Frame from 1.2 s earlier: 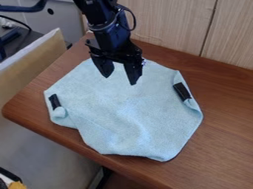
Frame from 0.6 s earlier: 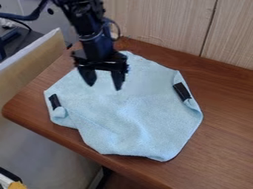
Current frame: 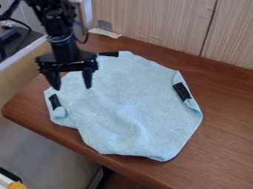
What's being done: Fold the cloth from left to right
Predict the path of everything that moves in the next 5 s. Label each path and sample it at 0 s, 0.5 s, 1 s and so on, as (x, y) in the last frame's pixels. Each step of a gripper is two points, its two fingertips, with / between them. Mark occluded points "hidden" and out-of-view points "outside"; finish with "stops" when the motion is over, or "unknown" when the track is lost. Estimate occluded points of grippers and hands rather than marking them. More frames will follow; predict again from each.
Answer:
light blue cloth: (127, 105) (127, 105) (129, 105) (130, 105) (135, 105) (144, 106) (153, 107) stops
black robot gripper: (58, 90)/(89, 89) (45, 107)/(74, 104) (51, 104)/(73, 101) (57, 100)/(72, 98) (73, 98)/(85, 97) (104, 99)/(118, 98) (135, 99)/(151, 99) (131, 99)/(156, 99) (128, 91)/(158, 90) (119, 81)/(149, 80) (111, 78)/(141, 78)

